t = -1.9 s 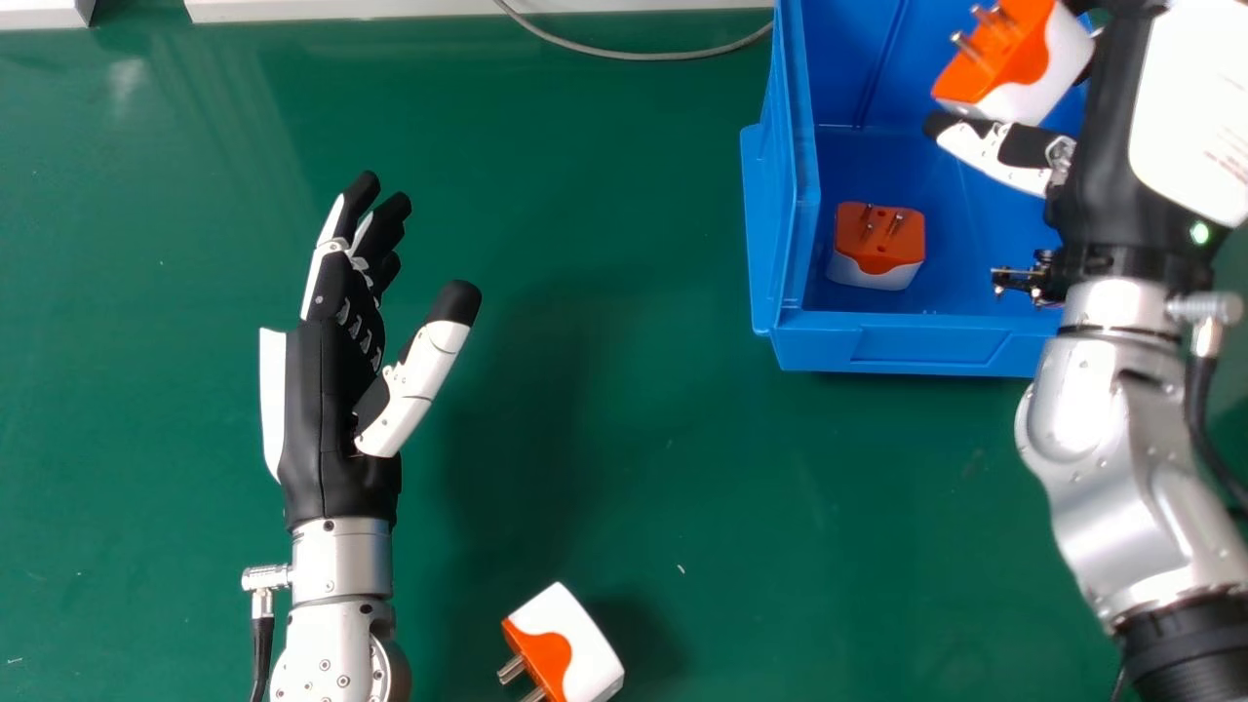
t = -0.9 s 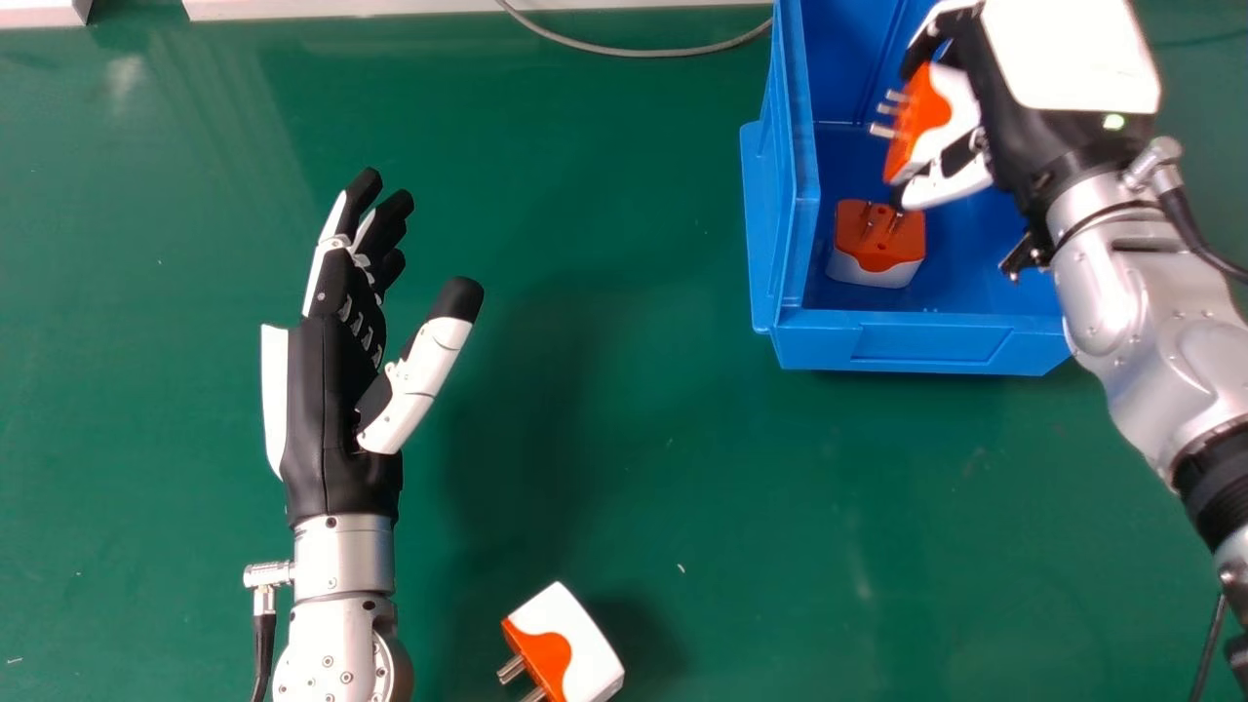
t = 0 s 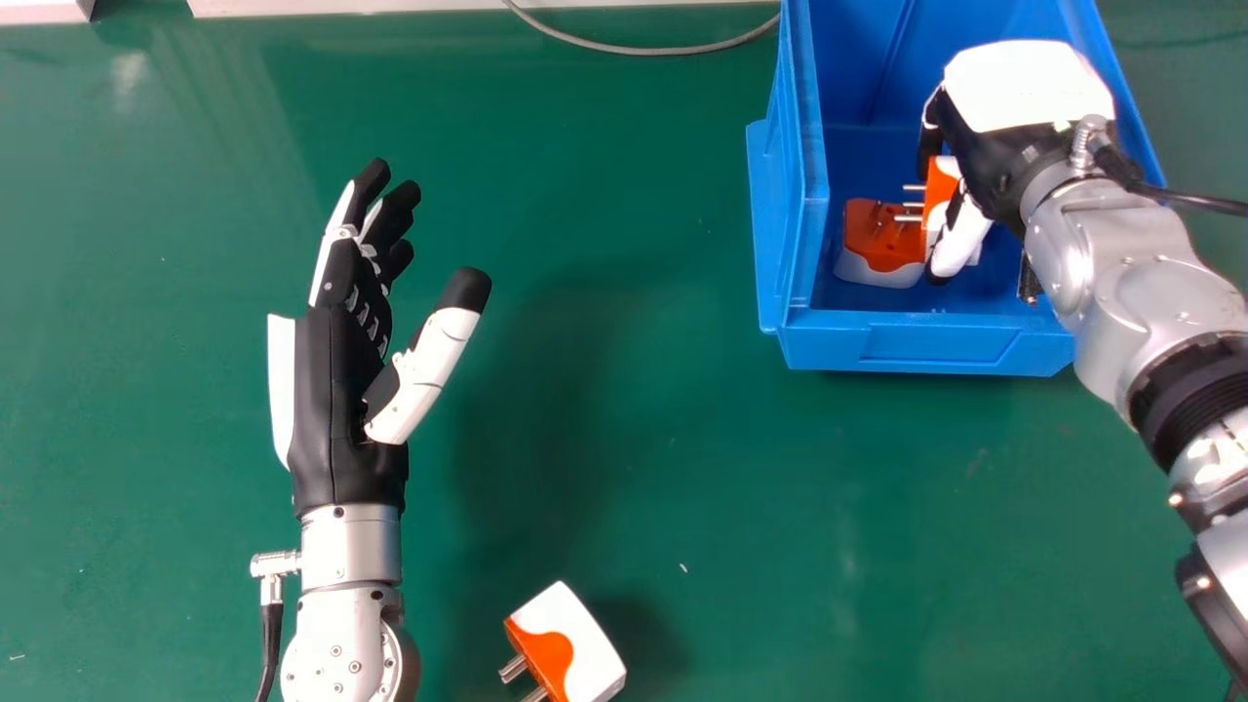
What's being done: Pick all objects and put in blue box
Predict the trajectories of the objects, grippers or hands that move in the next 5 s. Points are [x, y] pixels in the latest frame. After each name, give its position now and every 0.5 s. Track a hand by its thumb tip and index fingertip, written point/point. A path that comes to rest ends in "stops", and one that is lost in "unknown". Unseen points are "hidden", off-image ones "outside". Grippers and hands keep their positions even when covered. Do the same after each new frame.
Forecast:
orange and white plug adapter: [959, 211] [973, 216] [980, 237] [986, 257] [984, 268] hidden [981, 269] stops
left robot hand: [474, 279]/[378, 166] [474, 273]/[380, 162] [475, 274]/[383, 162] [477, 275]/[385, 162] [474, 284]/[381, 172] [468, 296]/[375, 183] [467, 303]/[374, 188] stops
right robot hand: [938, 275]/[928, 156] [957, 279]/[950, 160] [942, 263]/[939, 93] [927, 246]/[928, 27] [864, 204]/[972, 0] [759, 271]/[942, 0] [693, 447]/[771, 121] [655, 591]/[622, 304] [631, 664]/[557, 411] [618, 700]/[527, 460] [615, 700]/[501, 483]

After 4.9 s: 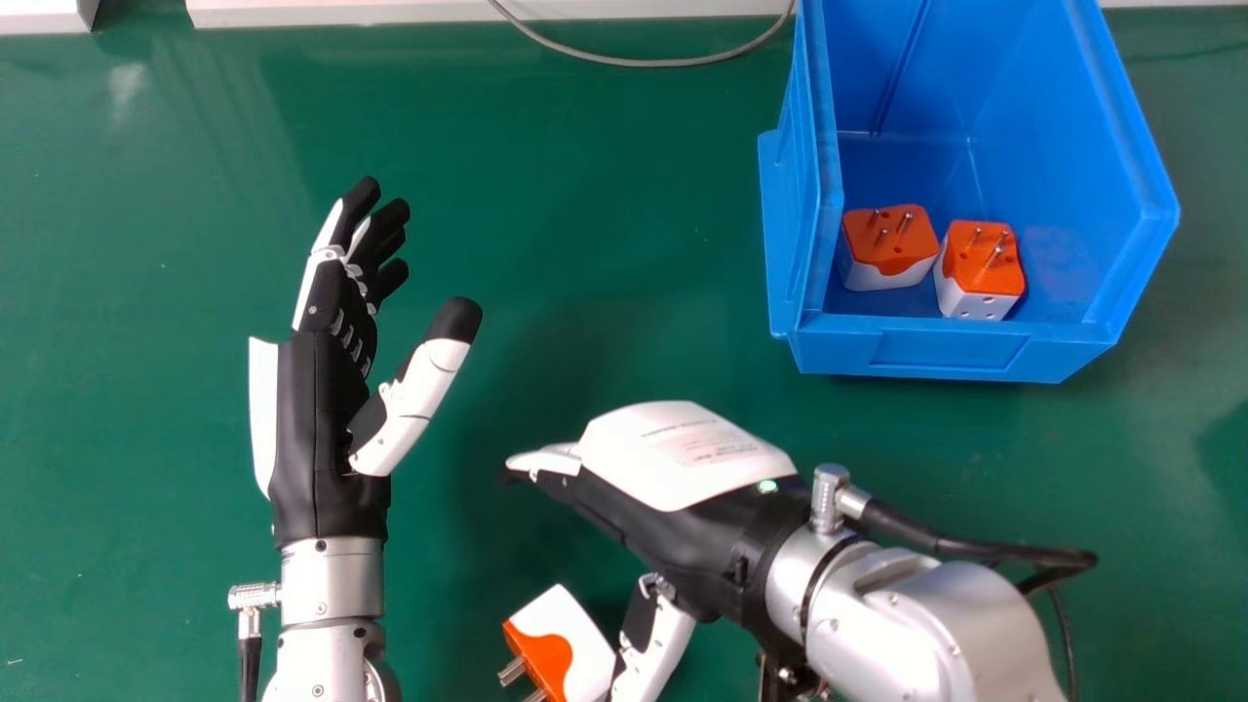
orange and white plug adapter: [562, 647] [562, 647] [559, 646] [551, 637] [539, 619] [527, 602] [516, 584] [503, 589] [501, 608] [515, 608] [560, 601]
right robot hand: [616, 700]/[503, 474] [609, 700]/[493, 518] [596, 700]/[484, 536] [578, 700]/[478, 521] [566, 694]/[477, 514] [557, 674]/[476, 508] [548, 653]/[474, 502] [544, 655]/[478, 513] [544, 679]/[478, 534] [554, 682]/[491, 534] [591, 677]/[540, 525]

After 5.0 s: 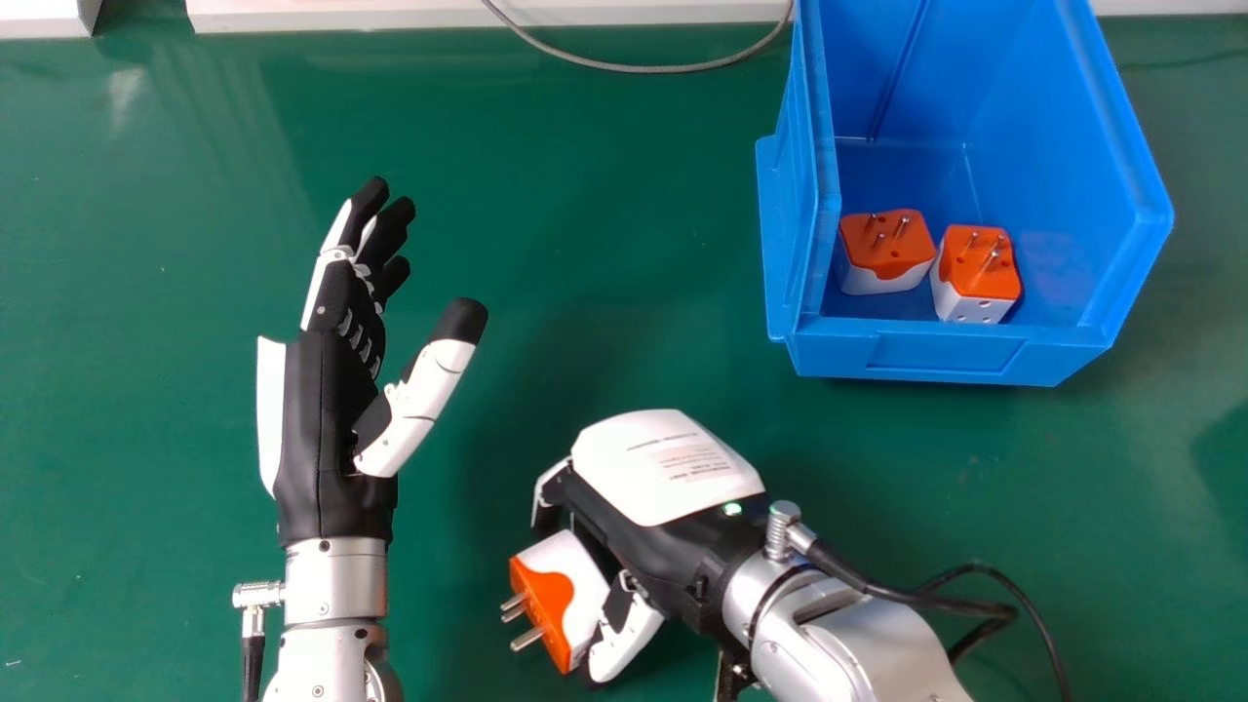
orange and white plug adapter: [560, 601] [605, 569] [622, 521] [655, 451] [688, 381] [721, 318] [778, 293] [871, 268] [950, 224] [950, 133] [941, 109]
right robot hand: [591, 677]/[540, 525] [628, 651]/[591, 497] [632, 601]/[610, 447] [648, 527]/[651, 378] [665, 454]/[691, 310] [686, 388]/[731, 248] [731, 359]/[796, 222] [811, 328]/[896, 200] [883, 283]/[980, 158] [892, 198]/[978, 62] [896, 176]/[963, 37]

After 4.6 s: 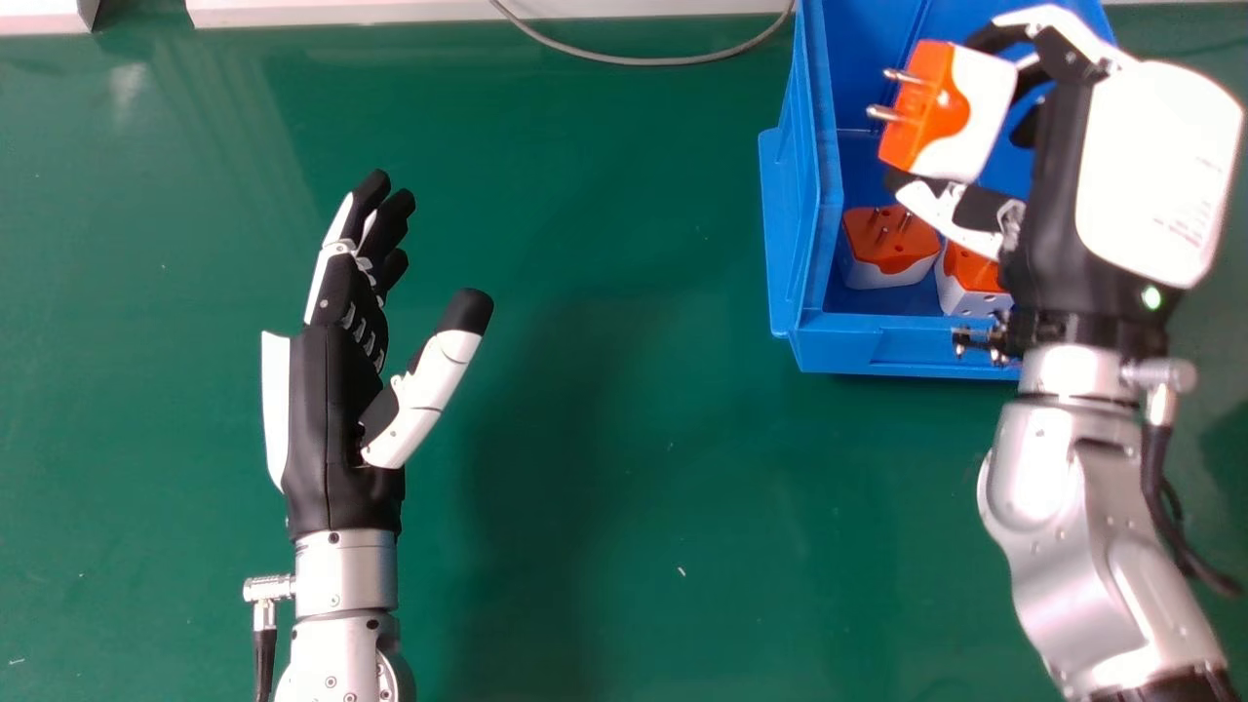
orange and white plug adapter: [981, 269] [982, 267] [984, 266] [985, 265] [985, 265] [985, 265] [985, 265] [985, 265] [982, 266] hidden [957, 281]
orange and white plug adapter: [946, 113] [940, 107] [934, 102] [925, 144] [918, 176] [912, 179] [895, 172] [866, 136] [853, 122] [845, 130] [839, 135]
orange and white plug adapter: [889, 246] [891, 244] [892, 242] [893, 242] [893, 242] [891, 242] [882, 244] [887, 245] [888, 247] [873, 254] [860, 259]
blue plastic box: [965, 181] [967, 180] [969, 178] [969, 177] [969, 177] [969, 177] [969, 177] [969, 177] [967, 179] [952, 185] [941, 191]
left robot hand: [476, 298]/[380, 177] [480, 291]/[385, 171] [484, 284]/[390, 164] [486, 276]/[391, 157] [486, 273]/[390, 155] [486, 273]/[391, 156] [488, 273]/[394, 158] [489, 274]/[397, 158] [487, 280]/[397, 163] [482, 287]/[392, 168] [483, 292]/[397, 170]
right robot hand: [891, 179]/[973, 41] [897, 175]/[961, 36] [903, 171]/[949, 31] [908, 213]/[930, 76] [913, 244]/[918, 108] [910, 248]/[912, 110] [897, 248]/[899, 103] [890, 238]/[891, 63] [864, 218]/[925, 19] [769, 237]/[934, 34] [686, 286]/[883, 122]

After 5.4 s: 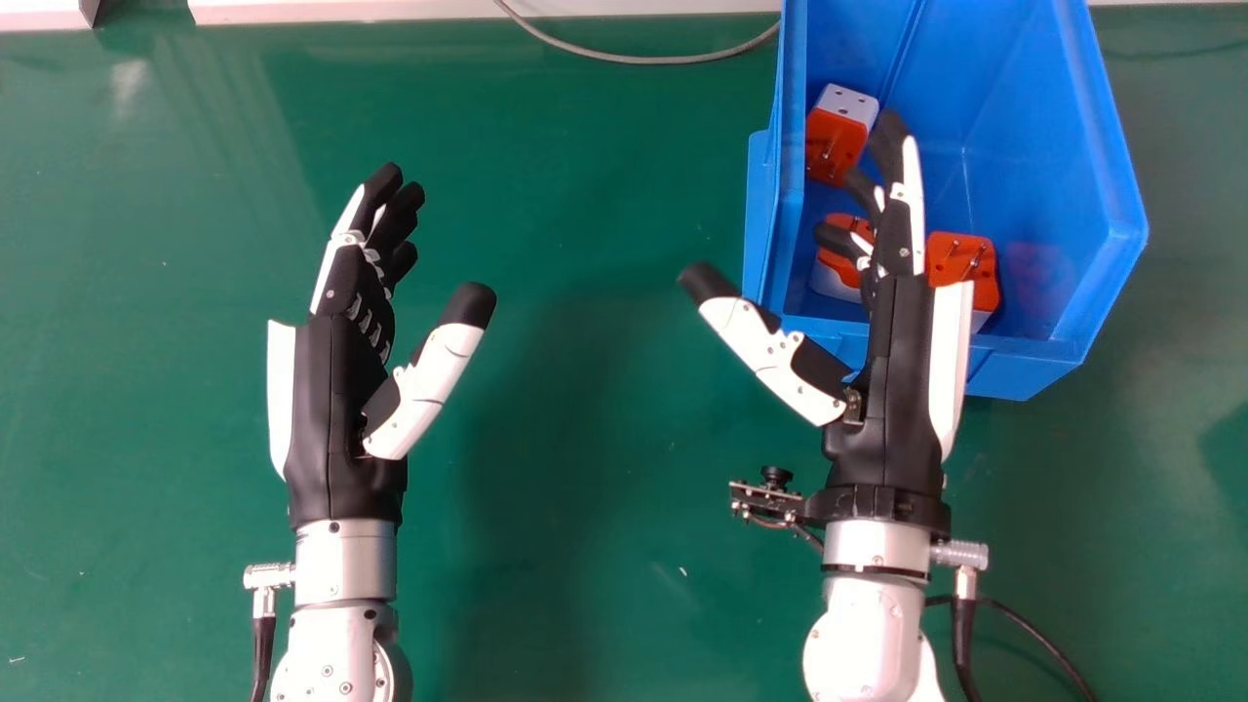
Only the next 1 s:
right robot hand: [690, 277]/[889, 119] [735, 274]/[892, 121] [780, 270]/[896, 122]

